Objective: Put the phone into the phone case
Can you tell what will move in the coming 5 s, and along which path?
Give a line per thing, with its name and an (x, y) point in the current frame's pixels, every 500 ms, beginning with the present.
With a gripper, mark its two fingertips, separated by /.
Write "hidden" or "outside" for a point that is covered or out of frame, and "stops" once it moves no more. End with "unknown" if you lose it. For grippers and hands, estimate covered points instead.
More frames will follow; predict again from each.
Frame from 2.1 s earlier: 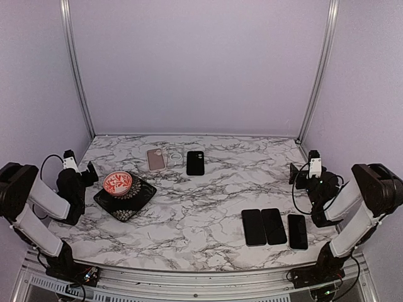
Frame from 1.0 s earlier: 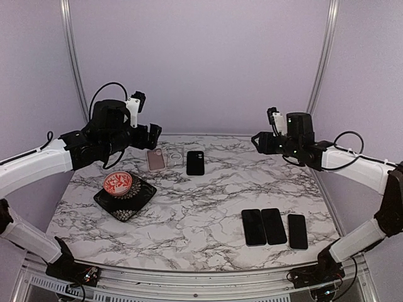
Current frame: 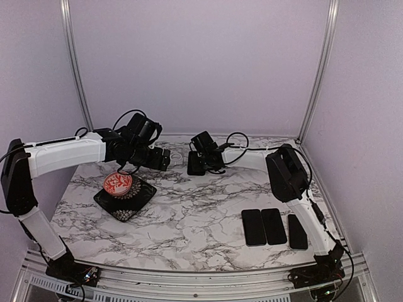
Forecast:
black phone case: (196, 163) (198, 163) (200, 164) (206, 192) (212, 221) stops
black smartphone: (254, 227) (254, 227) (254, 227) (254, 227) (254, 227) (254, 227) (254, 227) (252, 227) (249, 225) (247, 221) (241, 217)
robot's right gripper: (198, 165)/(205, 165) (202, 162)/(213, 160) (208, 164)/(211, 164) (219, 173)/(219, 173) (222, 218)/(223, 218) (233, 218)/(254, 214) (247, 235)/(267, 232) (242, 236)/(264, 231) (239, 228)/(259, 221) (239, 231)/(257, 225) (233, 217)/(251, 211)

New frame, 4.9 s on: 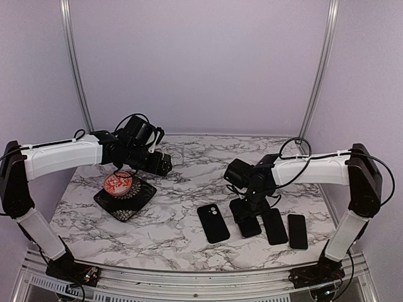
black phone case: (213, 223) (213, 223) (214, 225) (214, 227) (215, 228) (215, 228) (214, 227) (213, 222) (211, 216) (211, 209) (208, 201)
black smartphone: (246, 218) (212, 216) (213, 221) (214, 226) (215, 228) (215, 228) (214, 226) (213, 221) (211, 216) (211, 208) (208, 201)
robot's left gripper: (149, 163)/(171, 168) (149, 163)/(171, 168) (149, 163)/(171, 168) (149, 163)/(171, 168) (148, 162)/(170, 168) (148, 162)/(170, 168) (149, 164)/(171, 169) (170, 188)/(189, 187) (192, 200)/(205, 197) (206, 194)/(207, 193) (204, 196)/(205, 197)
robot's right gripper: (236, 221)/(254, 215) (203, 216)/(222, 210) (204, 220)/(224, 214) (205, 226)/(224, 219) (205, 236)/(230, 225) (206, 237)/(228, 227) (207, 235)/(225, 227) (208, 234)/(225, 225) (205, 224)/(222, 215) (204, 217)/(221, 208) (207, 208)/(229, 192)

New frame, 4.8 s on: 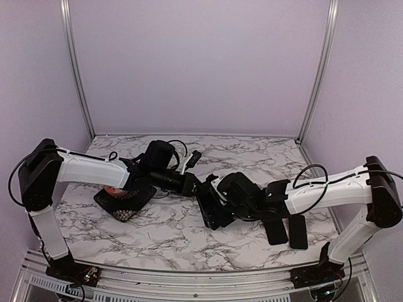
black phone case: (211, 206) (202, 191) (199, 195) (205, 174) (210, 157) (211, 151) (208, 155) (203, 162) (201, 167) stops
black smartphone: (211, 206) (202, 191) (199, 195) (205, 174) (210, 157) (211, 151) (208, 155) (203, 162) (201, 167) stops
robot's left gripper: (206, 192)/(207, 192) (198, 178)/(199, 180) (194, 184)/(194, 187) (191, 159)/(196, 185) (195, 168)/(196, 180) (196, 170)/(197, 182) (190, 142)/(195, 173) (199, 140)/(199, 142) (199, 154)/(199, 156) (198, 158)/(198, 161) (196, 157)/(196, 159)
robot's right gripper: (204, 215)/(226, 202) (214, 209)/(225, 183) (204, 209)/(204, 207) (204, 199)/(204, 196) (206, 174)/(206, 171) (207, 169)/(207, 166) (206, 172)/(206, 169) (203, 182)/(203, 164) (211, 153)/(211, 136) (210, 153)/(210, 150) (215, 176)/(214, 144)

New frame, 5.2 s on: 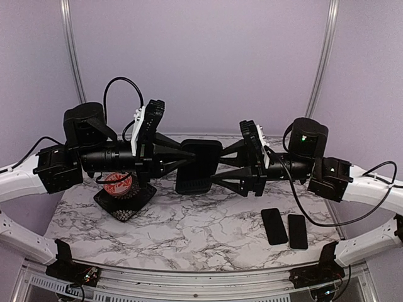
black phone case: (198, 167) (198, 166) (223, 145) (265, 176) (257, 170) (206, 134) (193, 140) (192, 142) (190, 135) (191, 137) (190, 141)
black smartphone: (198, 167) (198, 166) (223, 145) (265, 176) (257, 170) (206, 134) (193, 140) (192, 142) (190, 135) (191, 137) (190, 141)
robot's left gripper: (194, 153)/(195, 156) (194, 152)/(194, 154) (152, 118)/(179, 135) (139, 133)/(166, 145) (143, 137)/(169, 149) (175, 144)/(187, 161) (188, 153)/(189, 157) (189, 154)/(189, 156) (188, 149)/(188, 150) (188, 149)/(189, 151) (186, 152)/(187, 154)
robot's right gripper: (211, 178)/(211, 158) (201, 172)/(201, 161) (228, 143)/(229, 142) (265, 175)/(266, 176) (263, 175)/(264, 175) (209, 136)/(209, 134) (194, 144)/(193, 143) (202, 155)/(197, 136) (199, 167)/(198, 166) (200, 162)/(199, 157) (205, 158)/(202, 144)

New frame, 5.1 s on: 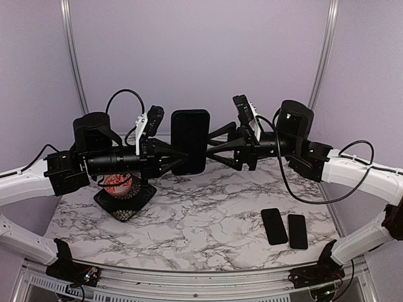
black phone case: (190, 142) (224, 151) (259, 160) (269, 179) stops
black smartphone: (190, 142) (224, 151) (259, 160) (269, 179) stops
clear phone case: hidden hidden (176, 158) (176, 158) (176, 158) (176, 158) (176, 158) (177, 168) (183, 203) (191, 218) (194, 221)
robot's left gripper: (186, 155)/(187, 156) (185, 150)/(190, 159) (159, 142)/(183, 148) (158, 150)/(181, 153) (157, 150)/(180, 154) (159, 147)/(177, 149) (176, 157)/(190, 160) (181, 171)/(181, 171) (187, 216)/(187, 216) (188, 225)/(200, 234) (166, 213)/(170, 216)
robot's right gripper: (206, 153)/(203, 140) (201, 148)/(201, 146) (264, 158)/(265, 159) (274, 178)/(275, 178) (279, 180)/(285, 181) (223, 153)/(233, 152) (225, 165)/(235, 164) (228, 165)/(238, 164) (224, 182)/(235, 180) (221, 202)/(231, 200) (216, 212)/(217, 211)

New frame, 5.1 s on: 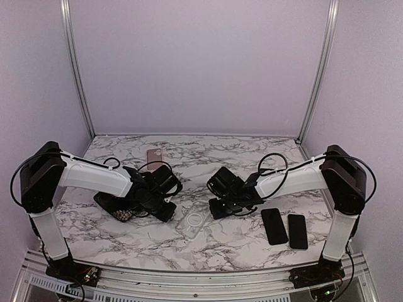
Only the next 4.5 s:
clear phone case: (194, 221) (197, 223) (197, 223) (197, 223) (197, 223) (197, 223) (200, 223) (208, 221) stops
black smartphone: (274, 226) (274, 226) (274, 226) (274, 226) (274, 226) (265, 223) (251, 215) (232, 202) (211, 209) (207, 215)
robot's left gripper: (167, 215)/(171, 217) (182, 228)/(185, 230) (165, 202)/(186, 212) (161, 197)/(183, 207) (161, 197)/(183, 207) (160, 201)/(181, 211) (172, 219)/(181, 226) (193, 223)/(200, 229) (158, 197)/(173, 201) (157, 197)/(173, 200)
robot's right gripper: (215, 212)/(216, 211) (208, 207)/(210, 206) (247, 206)/(271, 201) (260, 225)/(282, 220) (265, 229)/(283, 225) (263, 231)/(278, 226) (243, 220)/(259, 215) (228, 204)/(246, 200) (198, 215)/(213, 204) (200, 220)/(215, 209)

